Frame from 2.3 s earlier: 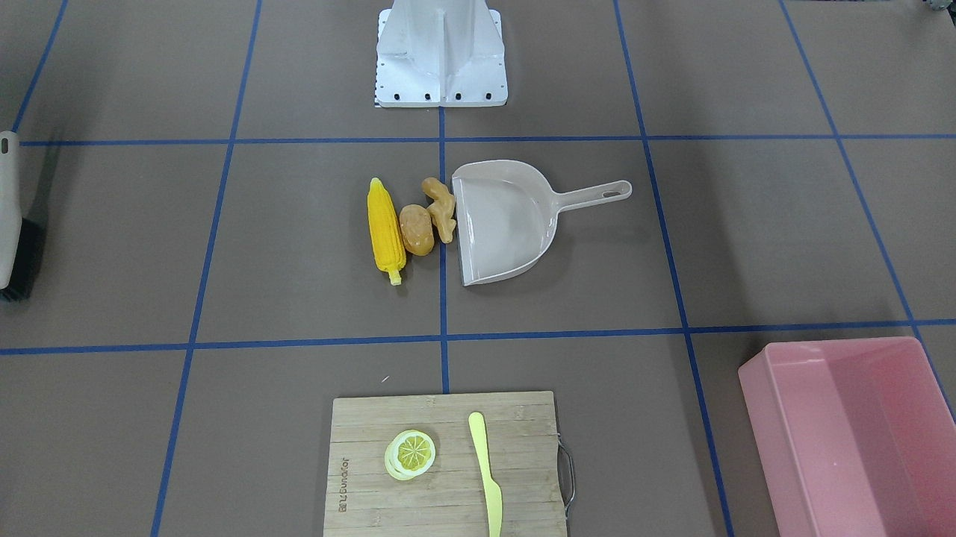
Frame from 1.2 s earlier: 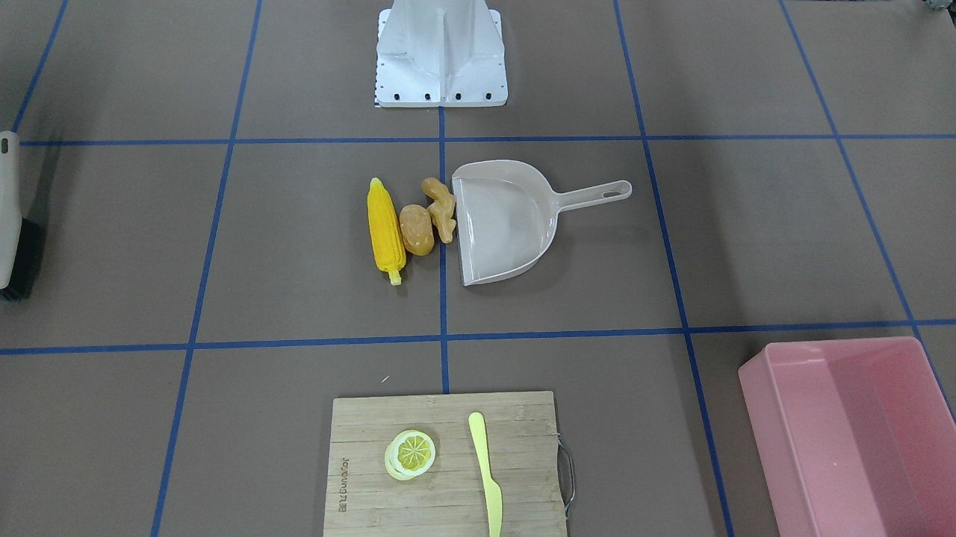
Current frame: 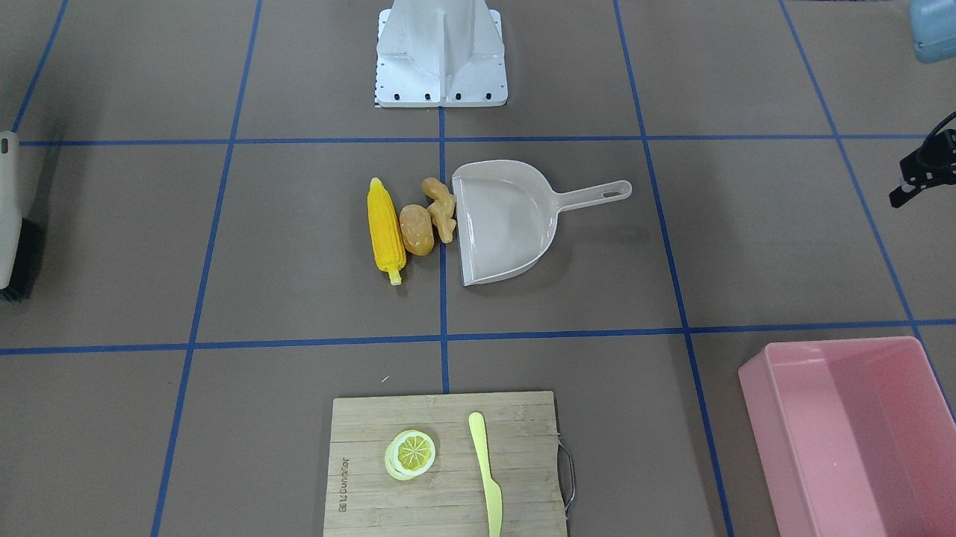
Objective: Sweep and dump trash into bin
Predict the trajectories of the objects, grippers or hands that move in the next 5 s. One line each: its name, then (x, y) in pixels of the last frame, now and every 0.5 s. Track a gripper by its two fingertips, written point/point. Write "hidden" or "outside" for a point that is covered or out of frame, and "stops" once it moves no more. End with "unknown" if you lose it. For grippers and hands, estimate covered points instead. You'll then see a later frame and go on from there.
robot's left gripper: outside/(896, 205) (870, 228)/(805, 198) (752, 231)/(707, 180) (668, 221)/(641, 168) (622, 208)/(606, 158) (594, 199)/(584, 153) (593, 204)/(585, 161) (601, 210)/(592, 167) (605, 219)/(596, 177) (604, 224)/(594, 182) (600, 227)/(592, 187)
robot's right gripper: outside outside outside outside outside (26, 159)/outside (39, 167)/outside (49, 173)/(17, 175) (47, 173)/(29, 175) stops

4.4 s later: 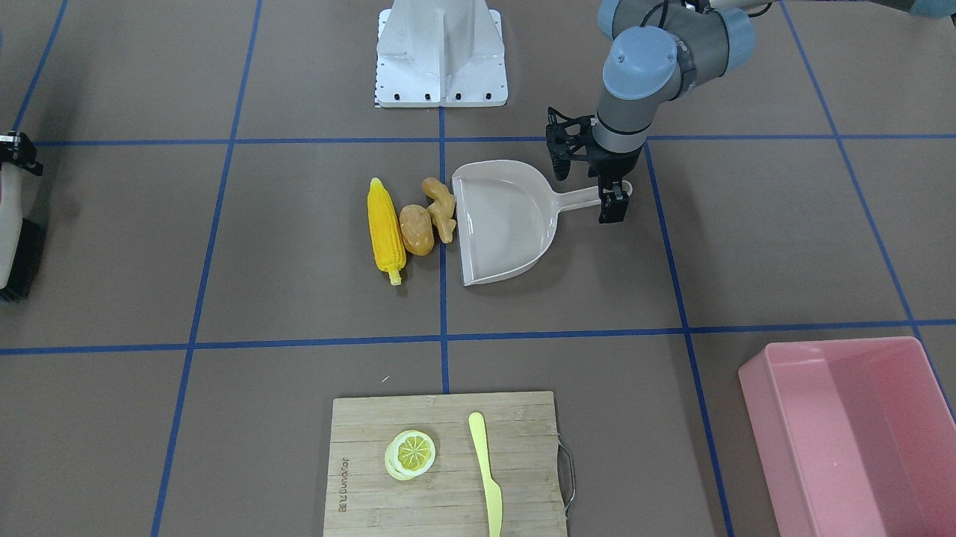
white brush with black bristles: (13, 231) (16, 230) (39, 232) (74, 235) (109, 238) (123, 248) (134, 259) (146, 269) (160, 279) (174, 289) (209, 288)
robot's left gripper: (604, 224)/(595, 182) (601, 227)/(592, 185) (599, 228)/(591, 190) (595, 216)/(592, 201) (598, 213)/(595, 198) (600, 204)/(597, 189) stops
robot's right gripper: (48, 172)/(28, 174) (48, 172)/(33, 173) (50, 171)/(36, 173) (66, 167)/(52, 171) (121, 169)/(105, 172) (158, 182)/(142, 186) (163, 194)/(146, 198) (155, 197)/(138, 200) (167, 205)/(150, 209) (181, 216)/(164, 222) (221, 219)/(204, 222)

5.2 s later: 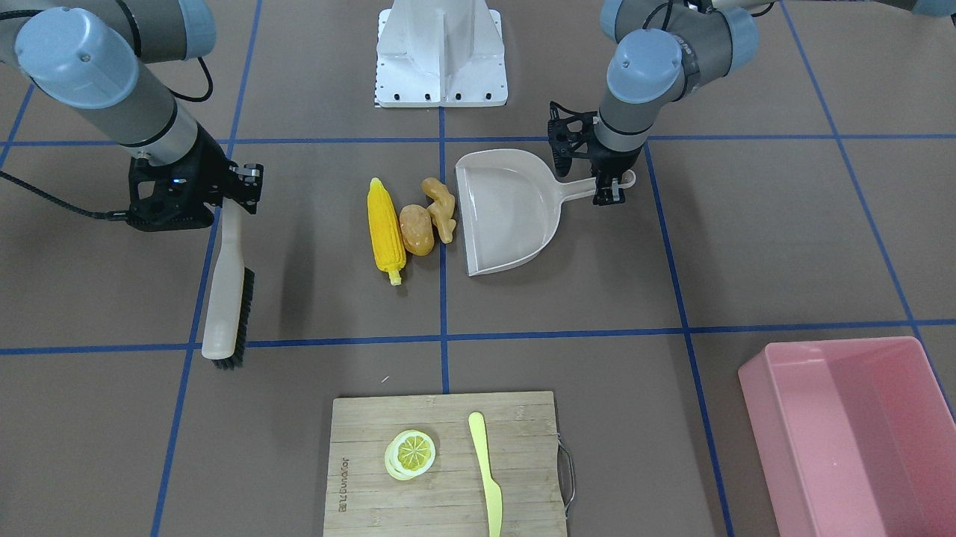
white brush with black bristles: (229, 285) (285, 262) (337, 239) (341, 231) (346, 222) (351, 213) (344, 214) (344, 213) (354, 207) (367, 199) (384, 190)
yellow corn cob: (385, 231) (385, 231) (385, 231) (386, 231) (387, 230) (388, 230) (388, 230) (389, 230) (392, 230) (401, 228) (417, 225)
brown potato: (417, 230) (417, 230) (417, 230) (418, 230) (420, 230) (421, 230) (421, 230) (422, 230) (422, 230) (431, 232) (447, 238)
robot's right gripper: (257, 211)/(240, 213) (331, 185)/(316, 188) (339, 177)/(326, 183) (337, 164)/(325, 170) (349, 142)/(338, 149) (349, 146)/(338, 153) (354, 145)/(343, 150) (358, 144)/(347, 148) (368, 140)/(358, 144) (383, 131)/(373, 135) (401, 122)/(391, 127)

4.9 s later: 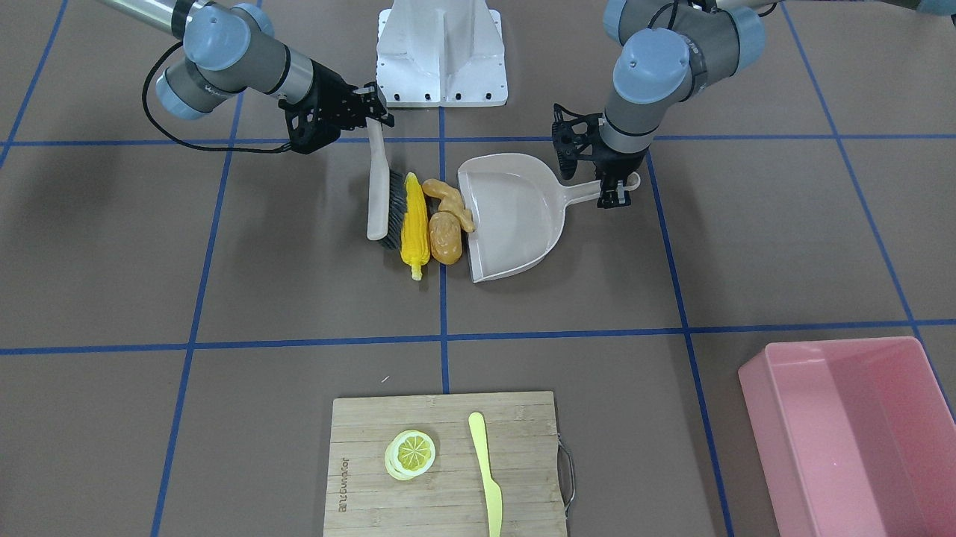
white brush with black bristles: (382, 189) (398, 190) (414, 191) (430, 192) (432, 194) (434, 196) (414, 198) (415, 190) (421, 190) (430, 195) (446, 197)
yellow corn cob: (415, 225) (429, 225) (443, 225) (457, 225) (459, 226) (461, 227) (459, 226) (459, 225) (460, 225) (469, 225) (486, 224)
brown potato: (445, 237) (460, 241) (476, 244) (491, 248) (494, 249) (496, 251) (496, 251) (496, 251) (498, 251) (508, 250) (527, 245)
ginger root: (451, 201) (459, 198) (467, 194) (475, 191) (477, 192) (478, 192) (478, 192) (478, 192) (479, 193) (489, 194) (510, 194)
robot's right gripper: (398, 123)/(388, 127) (420, 119)/(410, 124) (432, 121)/(421, 126) (445, 123)/(434, 128) (456, 124)/(445, 129) (449, 125)/(438, 130) (424, 130)/(412, 135) (421, 121)/(411, 127) (419, 126)/(410, 134) (421, 135)/(411, 142) (438, 137)/(429, 145)

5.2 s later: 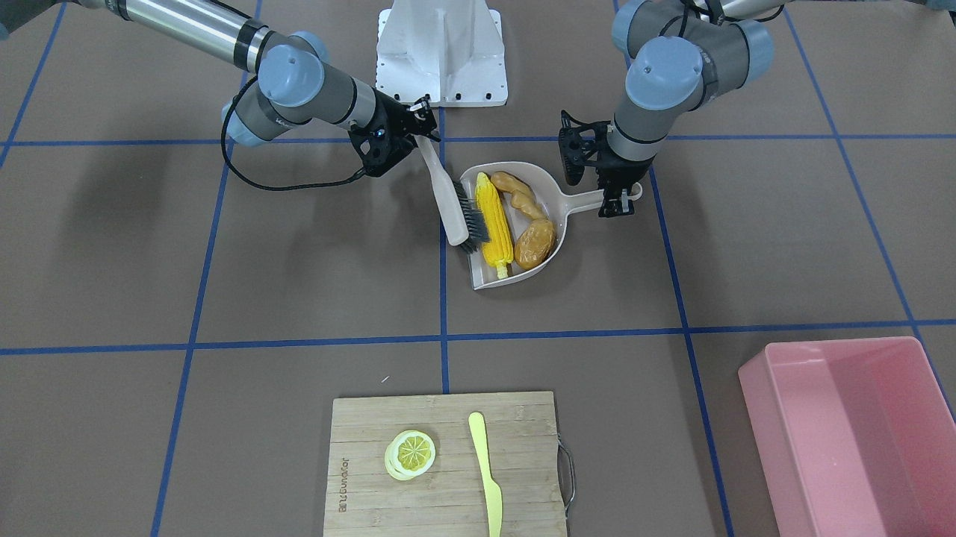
white dustpan: (526, 221) (528, 222) (531, 222) (533, 221) (545, 220) (558, 219) (570, 218) (620, 220) (701, 223) (787, 226) (863, 245)
white brush with black bristles: (453, 198) (465, 198) (466, 198) (466, 197) (436, 204) (405, 211) (375, 218) (249, 259) (180, 263) (122, 260) (83, 256)
yellow corn cob: (493, 224) (501, 224) (503, 223) (505, 222) (517, 221) (529, 220) (542, 219) (593, 222) (675, 225) (762, 228) (840, 244)
brown potato: (535, 243) (540, 240) (544, 239) (547, 239) (560, 239) (574, 239) (588, 239) (644, 244) (729, 248) (818, 251) (872, 254)
ginger root: (518, 194) (527, 194) (529, 194) (532, 194) (543, 193) (555, 192) (567, 191) (614, 192) (691, 195) (773, 198) (847, 212)
robot's left gripper: (604, 218)/(601, 203) (606, 219)/(603, 204) (607, 219)/(604, 204) (612, 219)/(609, 204) (618, 219)/(615, 204) (628, 216)/(625, 202) (653, 219)/(648, 204) (705, 219)/(698, 203) (792, 216)/(781, 198) (877, 221)/(864, 203) (952, 225)/(938, 207)
robot's right gripper: (445, 137)/(436, 145) (459, 137)/(449, 144) (460, 136)/(450, 143) (459, 133)/(448, 140) (459, 123)/(447, 130) (444, 120)/(432, 127) (390, 138)/(377, 144) (280, 177)/(267, 182) (176, 194)/(164, 199) (141, 192)/(128, 196) (119, 185)/(106, 188)

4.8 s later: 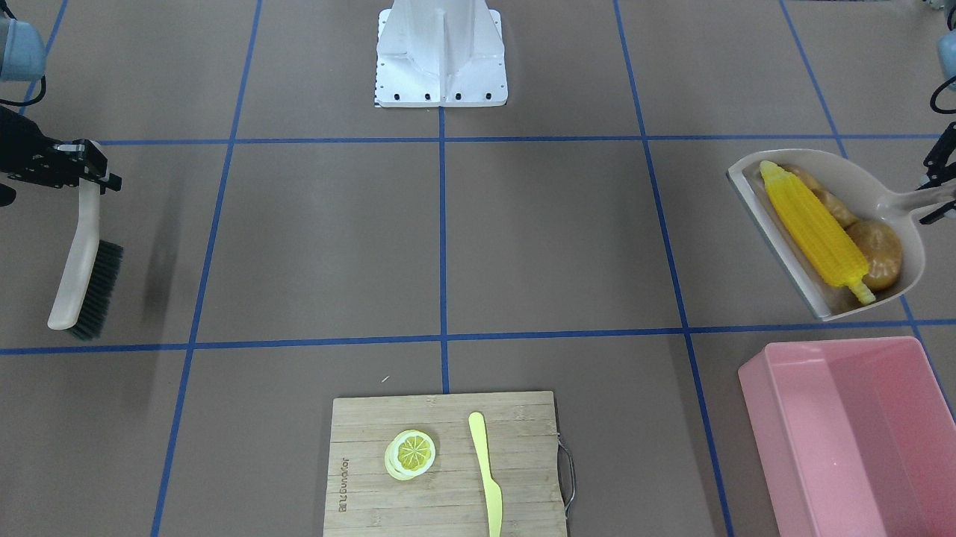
white dustpan: (839, 228) (900, 271) (955, 312) (955, 341) (955, 367) (955, 375) (952, 381) (944, 386) (943, 391) (946, 398) (951, 405)
white brush with black bristles: (87, 258) (77, 253) (67, 247) (47, 245) (29, 242) (26, 238) (24, 238) (25, 244) (28, 246) (32, 247) (38, 250)
yellow corn cob: (816, 230) (878, 266) (937, 302) (941, 330) (941, 356) (922, 371) (907, 383) (895, 392) (840, 422) (794, 445) (790, 441)
brown potato: (872, 254) hidden hidden hidden hidden (955, 403) (955, 407) (955, 416) (943, 430) (935, 445) (940, 454)
ginger root: (823, 200) (886, 232) (944, 263) (947, 286) (948, 308) (934, 321) (923, 333) (915, 343) (906, 355) (903, 365) (909, 374)
robot's left gripper: (923, 223)/(909, 205) outside outside outside outside outside outside outside outside outside outside
robot's right gripper: (125, 188)/(112, 191) (109, 181)/(96, 184) (99, 180)/(84, 183) (85, 176)/(69, 178) (67, 174)/(50, 175) (64, 167)/(48, 167) (64, 175)/(49, 176) (64, 180)/(49, 181) (67, 182)/(52, 182) (70, 182)/(55, 183) (74, 185)/(59, 186)

